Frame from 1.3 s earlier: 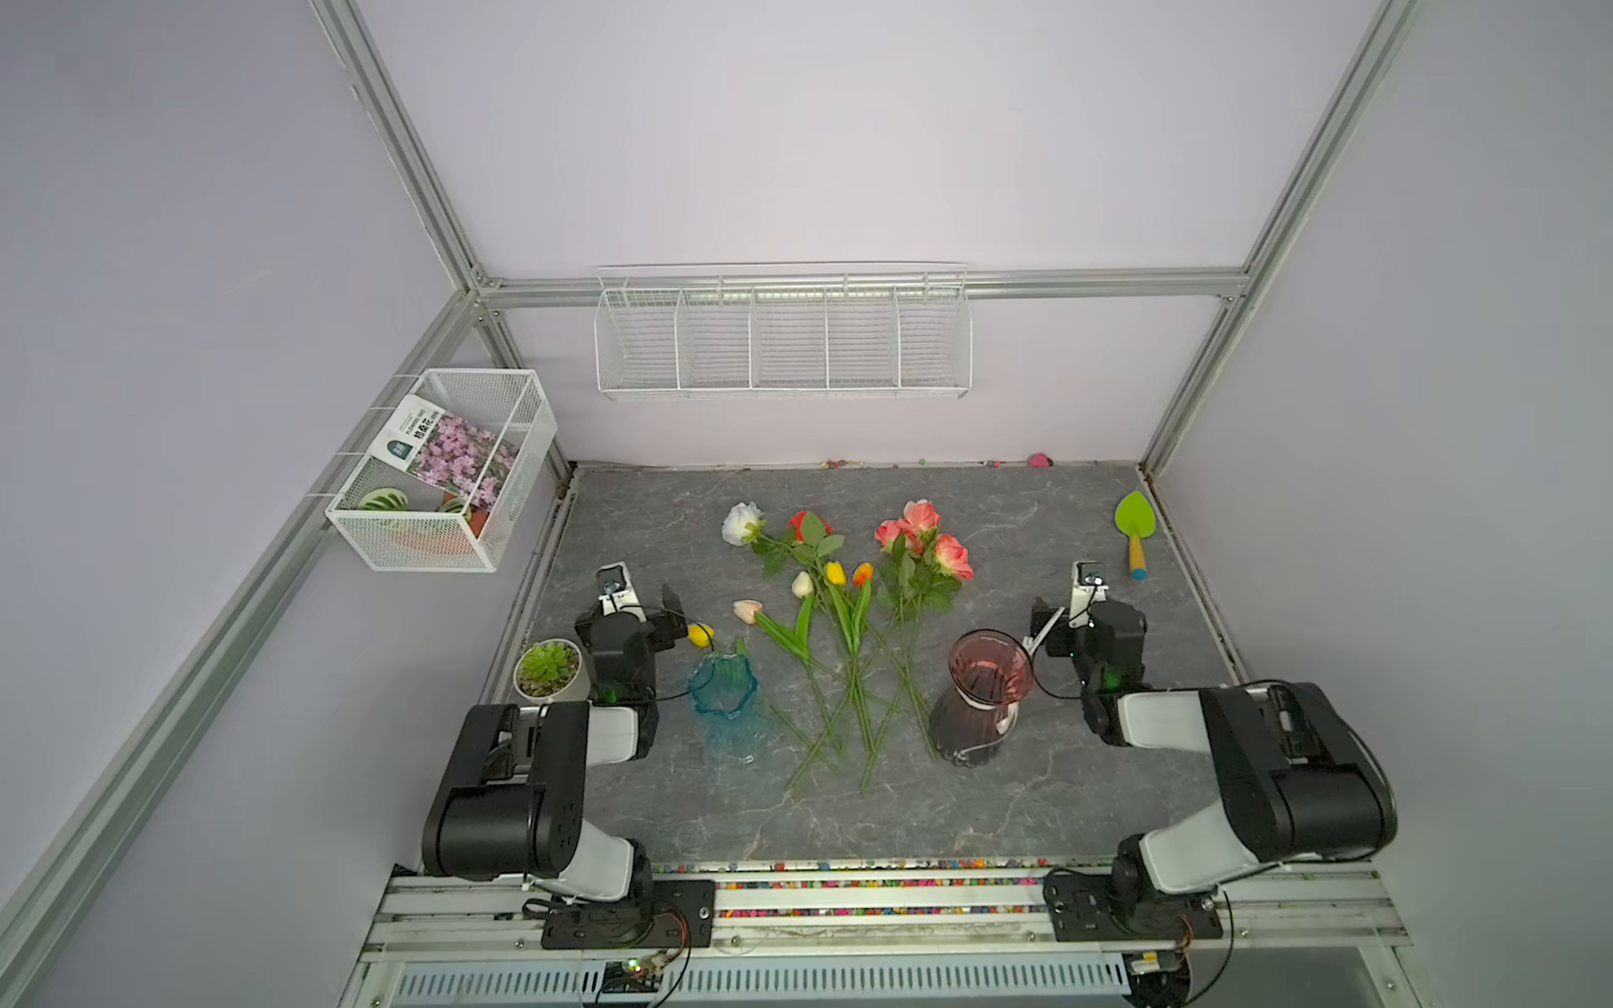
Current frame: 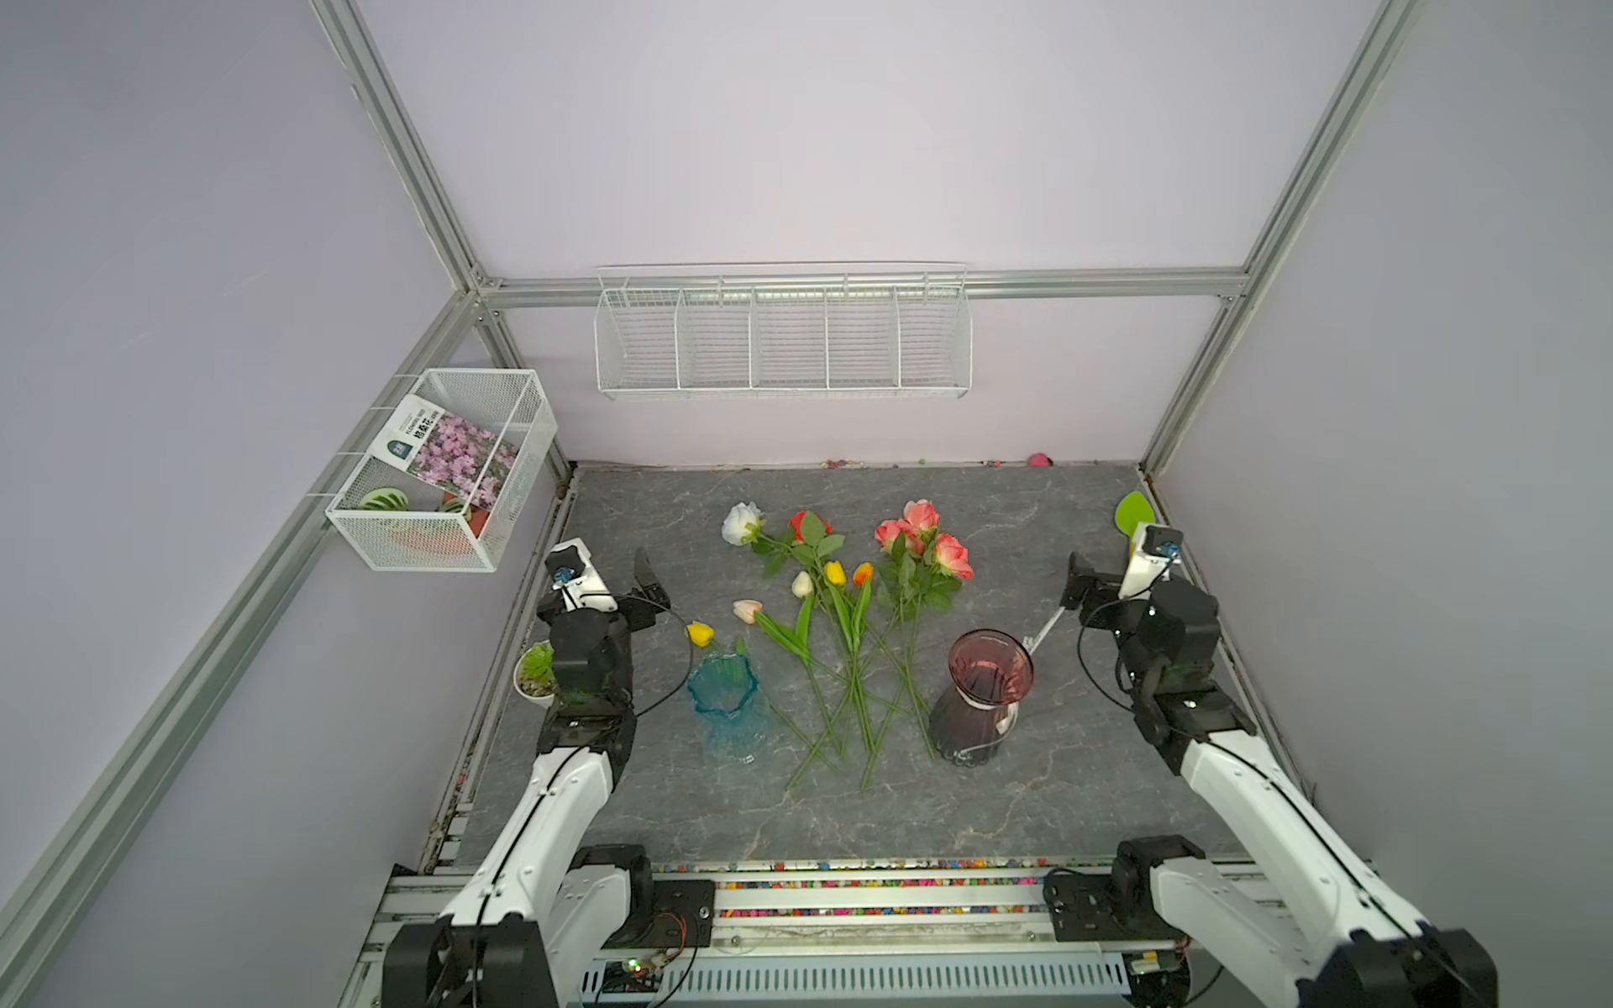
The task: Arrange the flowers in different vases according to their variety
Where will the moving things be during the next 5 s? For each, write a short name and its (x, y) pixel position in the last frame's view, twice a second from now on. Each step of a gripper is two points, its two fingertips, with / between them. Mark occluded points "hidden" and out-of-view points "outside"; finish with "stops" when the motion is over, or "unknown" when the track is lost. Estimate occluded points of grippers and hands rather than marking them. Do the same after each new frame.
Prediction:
large pink rose: (912, 570) (912, 570) (912, 570) (912, 570) (912, 570) (912, 570) (912, 570) (902, 573) (911, 494) (1013, 389) (1052, 431)
robot's left gripper: (572, 574)/(642, 552) (588, 544)/(648, 514) (670, 538)/(720, 511) (799, 547)/(856, 537) (813, 579)/(857, 569) (783, 556)/(831, 543) (774, 563)/(823, 549) (774, 564)/(822, 551) (763, 579)/(815, 564) (741, 590)/(802, 574) (733, 587)/(795, 570)
robot's right gripper: (1072, 555)/(1141, 564) (1063, 540)/(1120, 555) (1022, 609)/(1073, 614) (1006, 547)/(1058, 555) (958, 566)/(990, 571) (890, 603)/(914, 604) (891, 624)/(908, 624) (894, 633)/(897, 633) (895, 567)/(898, 566) (975, 478)/(978, 477) (1020, 521)/(1023, 520)

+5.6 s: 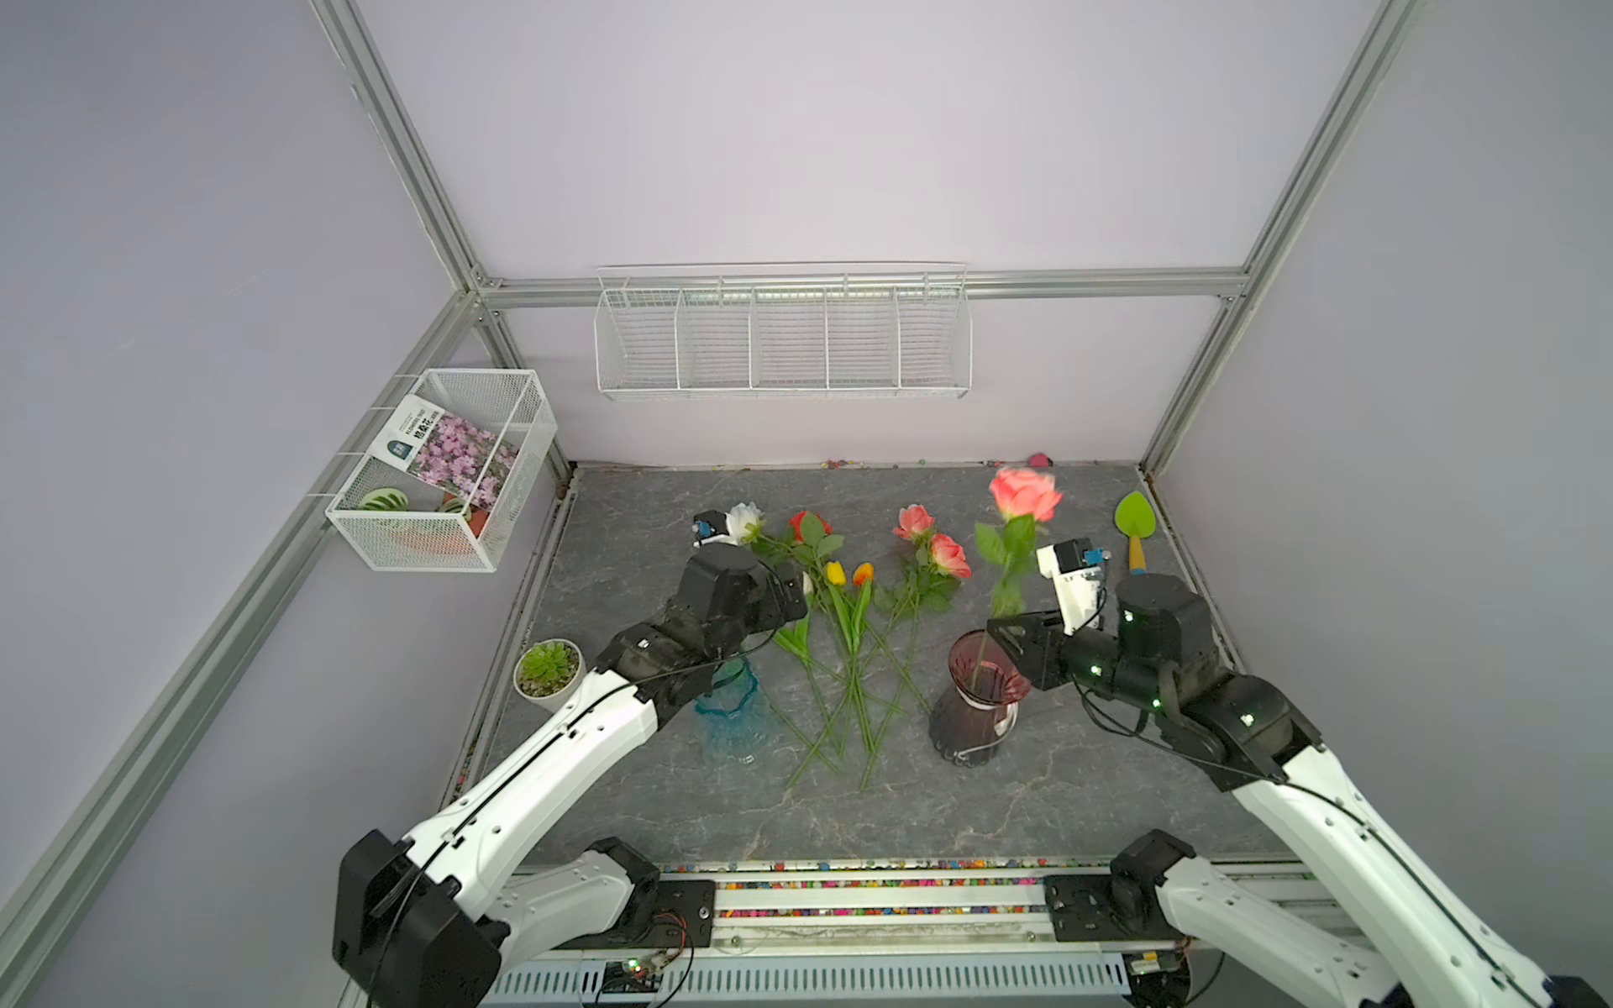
large pink rose: (1013, 554) (985, 563) (956, 571) stops
pale pink tulip: (784, 648) (784, 648) (784, 648) (784, 648) (784, 648) (784, 648) (784, 647) (781, 637) (770, 555) (694, 463) (660, 535)
robot's left gripper: (734, 588)/(798, 572) (722, 583)/(779, 561) (669, 602)/(703, 571) (743, 618)/(772, 593) (789, 651)/(815, 633) (809, 661)/(822, 651) (809, 660)/(816, 654) (792, 645)/(795, 643) (775, 574)/(778, 572) (702, 492)/(706, 490) (678, 569)/(682, 570)
robot's right gripper: (988, 625)/(1002, 622) (1001, 607)/(1032, 603) (1028, 552)/(1062, 559) (1030, 556)/(1062, 564) (1029, 560)/(1059, 568) (1027, 563)/(1056, 571) (1027, 563)/(1057, 571) (1029, 563)/(1057, 571) (1029, 563)/(1058, 571) (1034, 551)/(1070, 562) (1021, 549)/(1061, 563)

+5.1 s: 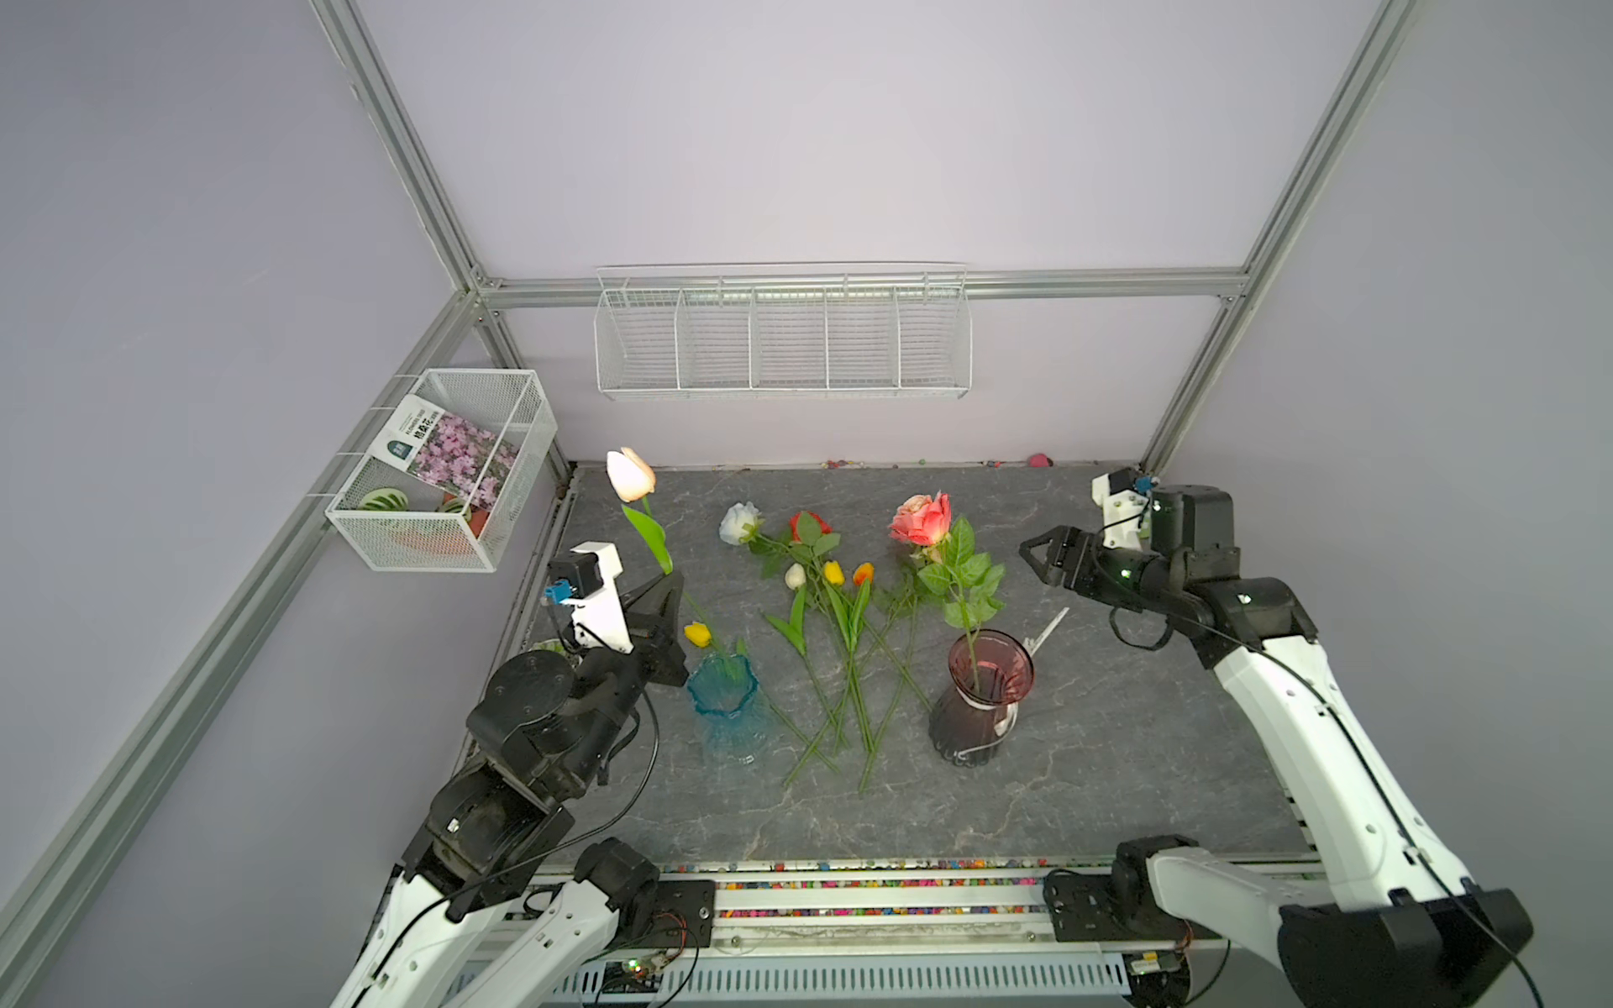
long-stemmed pink rose: (910, 577) (910, 577) (910, 577) (910, 577) (910, 577) (910, 577) (915, 577) (996, 473) (1073, 393) (1132, 361) (1192, 349)
pale pink tulip: (655, 544) (681, 587) (701, 635) stops
robot's left gripper: (675, 573)/(679, 574) (688, 623)/(701, 623) (636, 615)/(709, 602) (639, 528)/(714, 510) (665, 523)/(726, 498) (665, 530)/(724, 505) (675, 533)/(731, 511) (684, 533)/(740, 514) (700, 534)/(754, 518) (707, 513)/(761, 494) (684, 449)/(746, 427)
robot's right gripper: (1021, 548)/(1062, 563) (1017, 535)/(1061, 554) (996, 532)/(1034, 550) (928, 578)/(956, 589) (905, 605)/(927, 613) (901, 614)/(915, 619) (914, 610)/(916, 611) (992, 510)/(995, 511) (1086, 452)/(1089, 452) (1099, 467)/(1103, 466) (1128, 468)/(1132, 467)

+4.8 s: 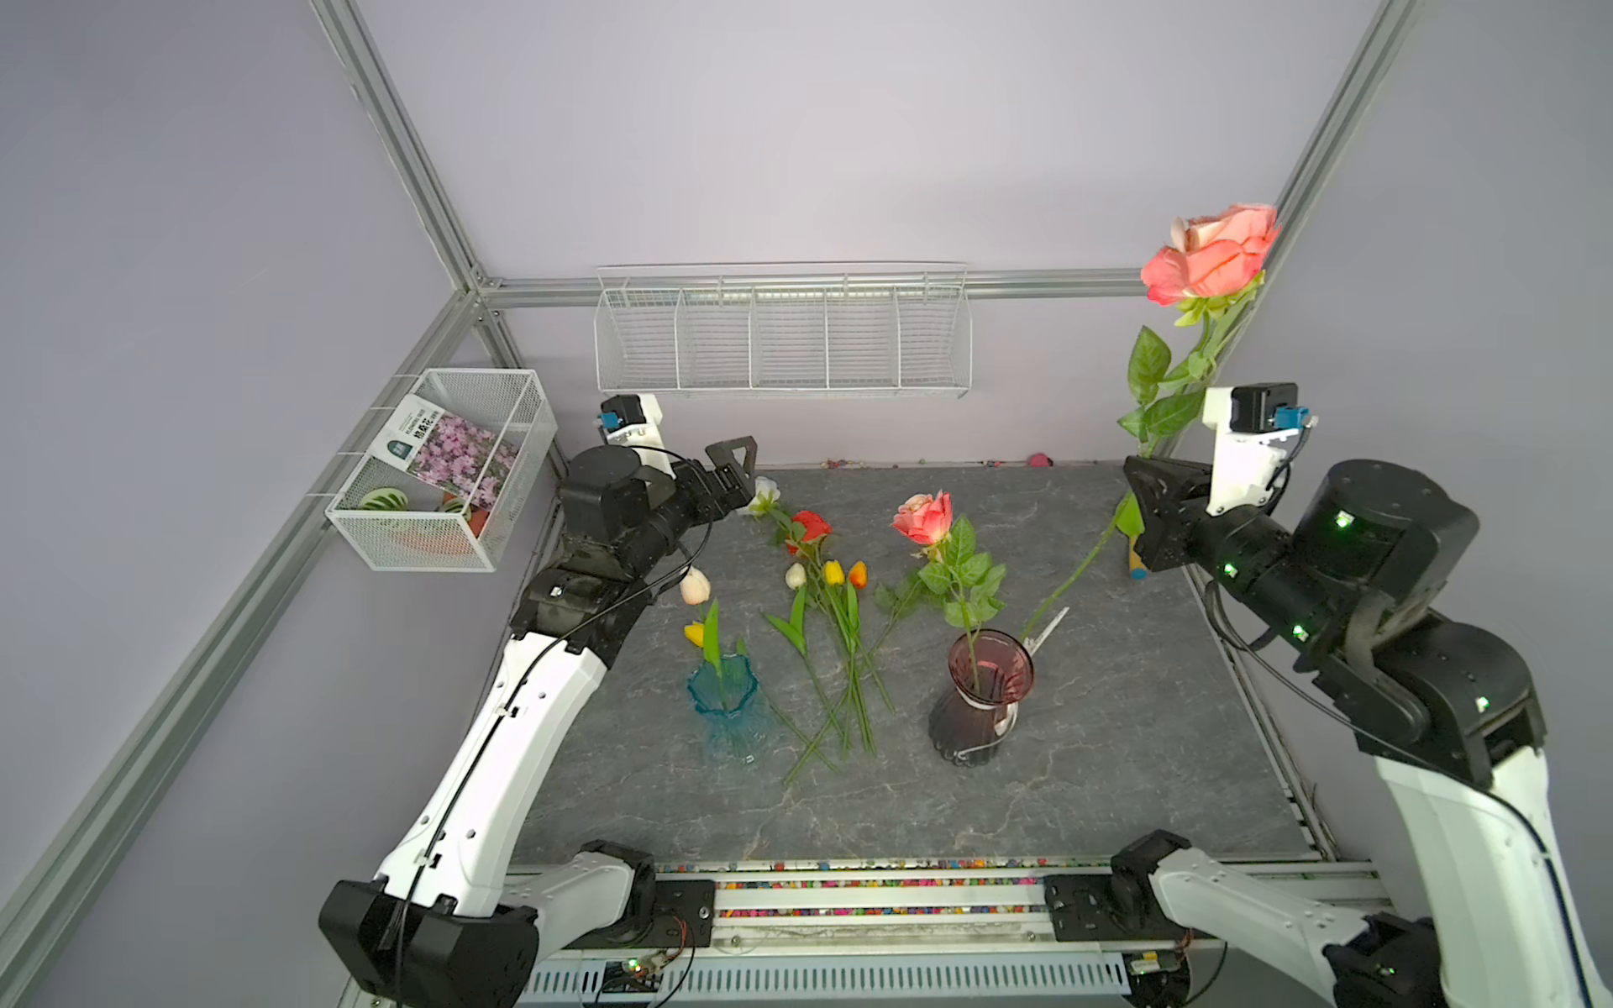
long-stemmed pink rose: (1174, 353) (1227, 343) (1087, 440) (1099, 419) (1112, 398) (1037, 477) (1012, 504) stops
robot's left gripper: (692, 464)/(751, 443) (713, 460)/(774, 440) (770, 473)/(827, 451) (790, 499)/(844, 475) (792, 517)/(847, 491) (797, 545)/(844, 519) (796, 556)/(833, 531) (796, 575)/(819, 559) (803, 557)/(817, 546) (804, 566)/(824, 552) (809, 563)/(812, 562)
robot's right gripper: (1127, 462)/(1131, 461) (1148, 463)/(1152, 462) (1064, 523)/(1067, 523) (1101, 487)/(1104, 487) (1087, 488)/(1091, 487) (1012, 576)/(1021, 572) (1006, 596)/(1034, 585) (1019, 602)/(1047, 591) (1029, 603)/(1058, 592) stops

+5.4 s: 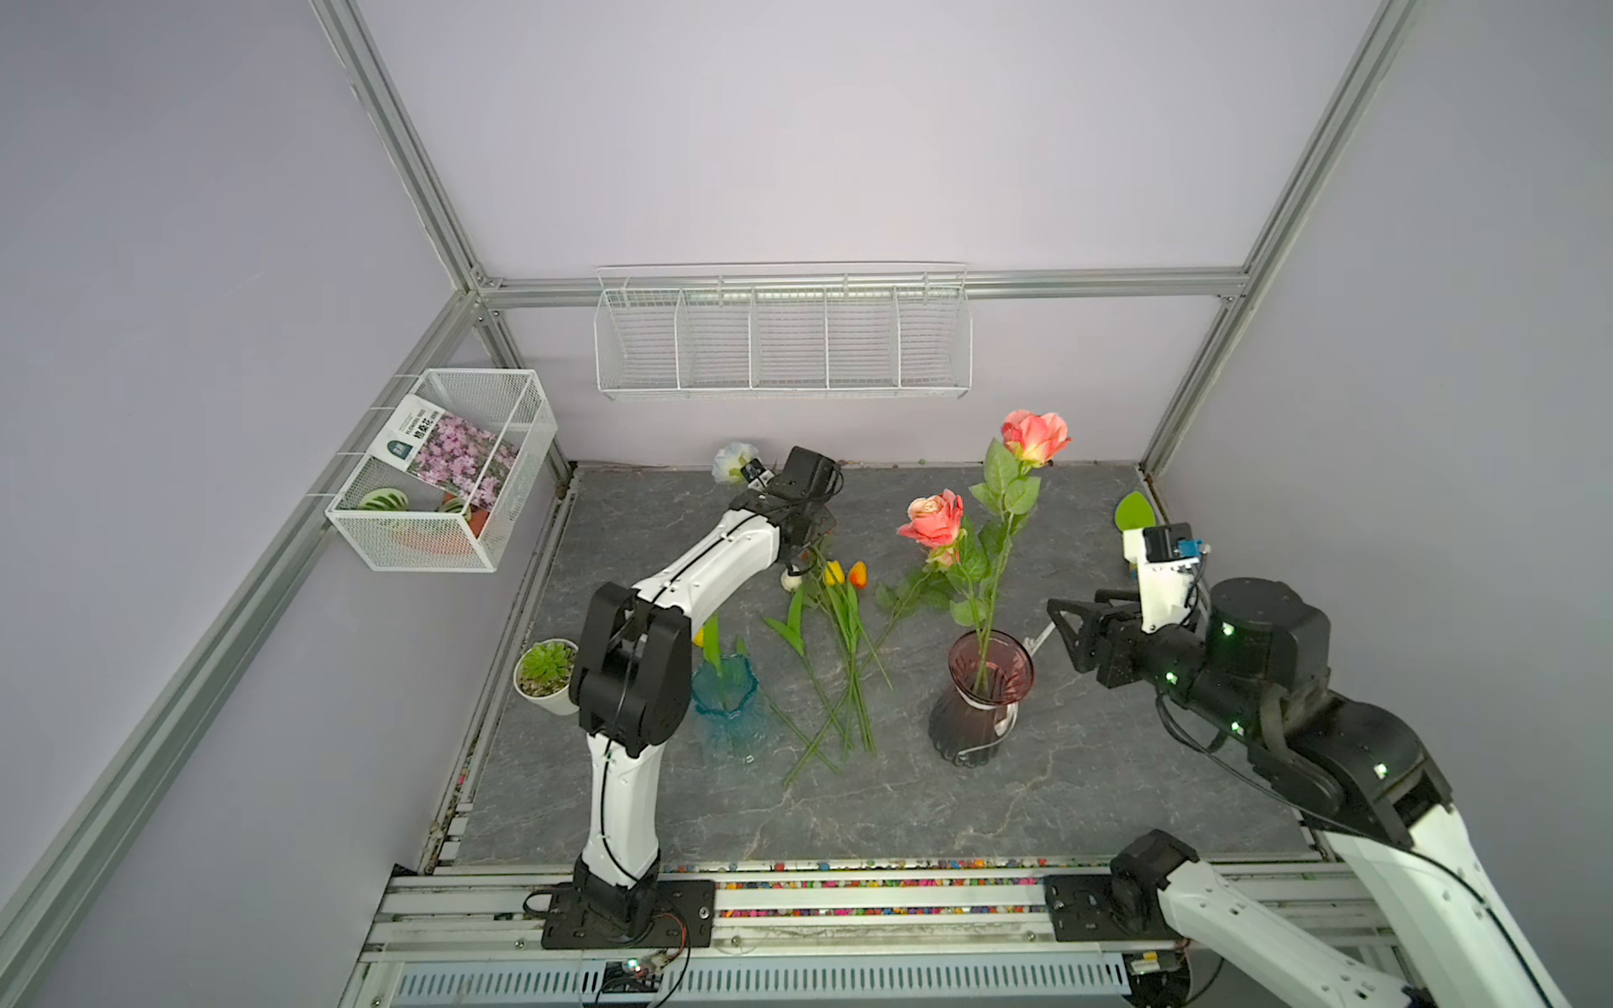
large pink rose: (958, 572) (958, 572) (958, 572) (959, 571) (961, 570) (965, 572) (973, 568) (981, 555) (974, 559) (995, 555) (1026, 524)
long-stemmed pink rose: (1013, 501) (1013, 501) (1013, 501) (1013, 501) (1015, 501) (1021, 503) (1037, 502) (1049, 489) (992, 471) (1010, 471) (1085, 460)
white rose: (776, 517) (764, 428) (738, 358) (895, 388) (966, 463) (982, 512) (1001, 504) (1009, 494) (964, 500) (975, 499) (1037, 468)
dark red glass vase: (980, 698) (980, 698) (980, 698) (980, 698) (980, 698) (980, 700) (986, 692) (1003, 666) (1028, 648) (1038, 648) (1042, 648)
robot's left gripper: (803, 529)/(806, 526) (800, 463)/(803, 461) (799, 438)/(803, 438) (935, 468)/(939, 469) (989, 541)/(1000, 547) (952, 554)/(1009, 586) (867, 546)/(931, 570) (827, 555)/(890, 567) (839, 565)/(900, 573) (839, 574)/(897, 579) (822, 586)/(875, 583)
robot's right gripper: (1050, 604)/(1096, 596) (1087, 611)/(1159, 624) (1052, 642)/(1111, 660) (1043, 649)/(1097, 664) (1029, 661)/(1072, 673) (1003, 674)/(1031, 679) (1005, 667)/(1015, 668) (1021, 637)/(1030, 638) (1041, 624)/(1059, 627) (1056, 621)/(1083, 627) (1061, 608)/(1113, 619)

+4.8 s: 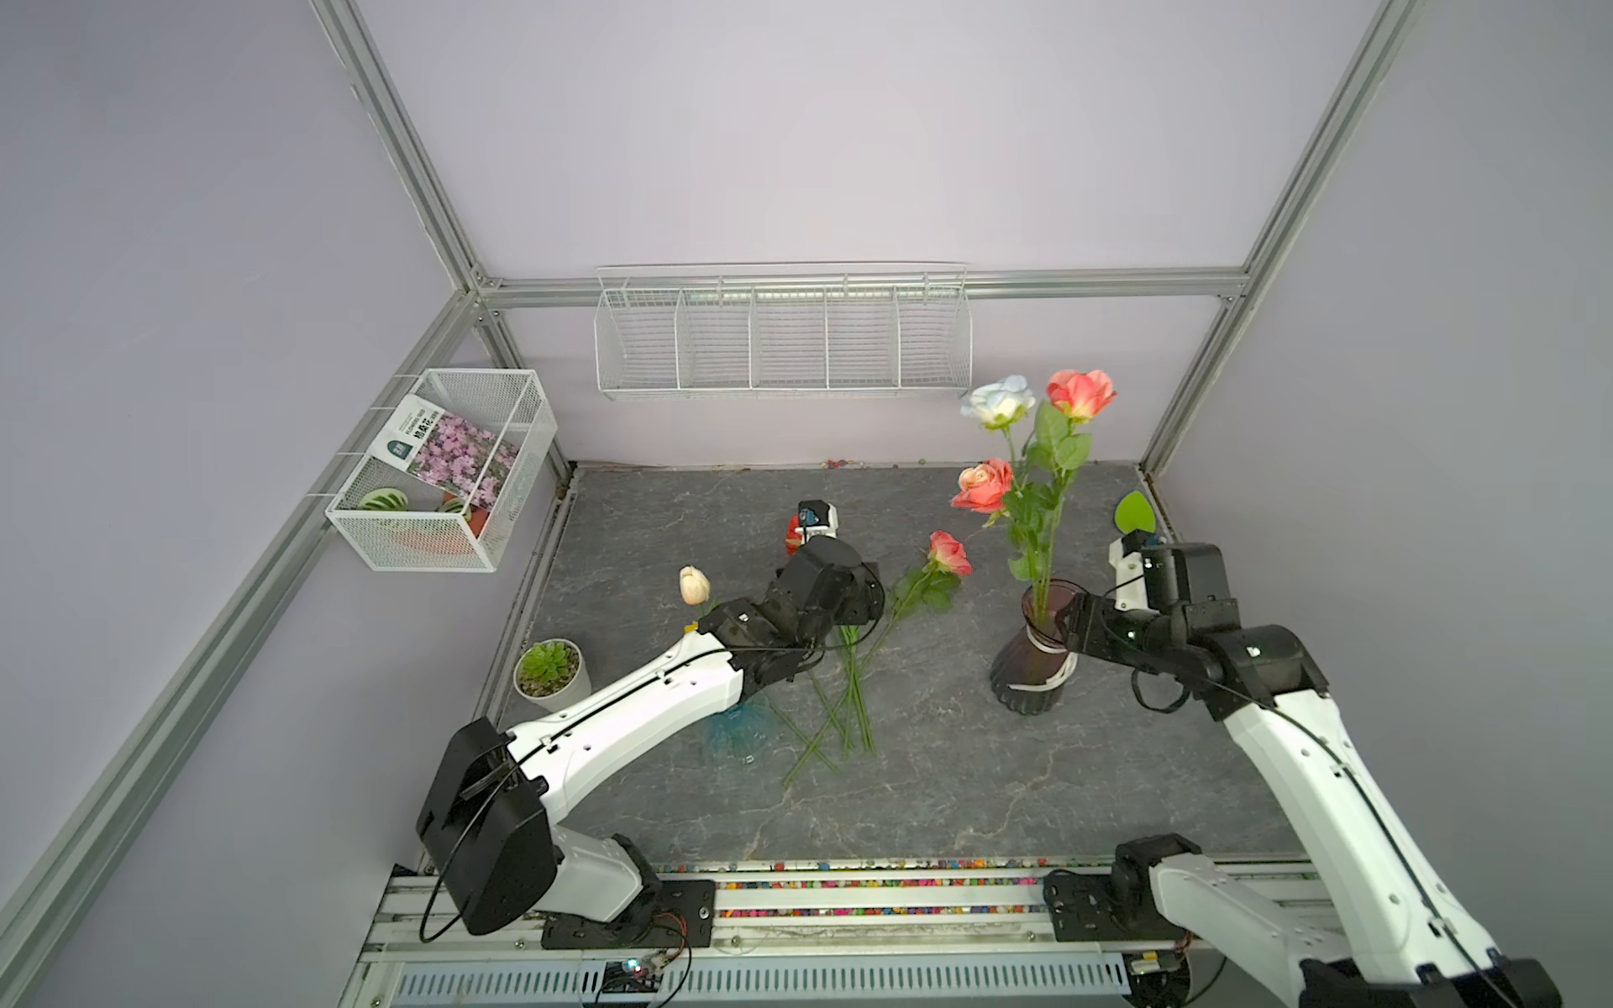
long-stemmed pink rose: (1061, 459) (1096, 461) (1081, 459) stops
orange tulip: (854, 627) (854, 627) (854, 627) (856, 627) (857, 621) (857, 624) (855, 608) (825, 494) (731, 487) (718, 562) (713, 627)
robot's left gripper: (820, 573)/(877, 572) (830, 623)/(866, 622) (848, 651)/(869, 651) (856, 654)/(863, 654) (853, 642)/(858, 642) (853, 647)/(861, 647) (856, 641)/(859, 641) (821, 533)/(825, 534) (737, 544)/(741, 545) (721, 586)/(726, 587) (695, 592)/(738, 597)
robot's right gripper: (1057, 618)/(1100, 628) (1066, 607)/(1128, 620) (1067, 615)/(1131, 628) (1066, 620)/(1131, 632) (1063, 623)/(1126, 634) (1061, 627)/(1124, 639) (1060, 628)/(1123, 639) (1043, 639)/(1098, 644) (998, 666)/(1048, 655) (929, 685)/(983, 663) (881, 669)/(933, 650)

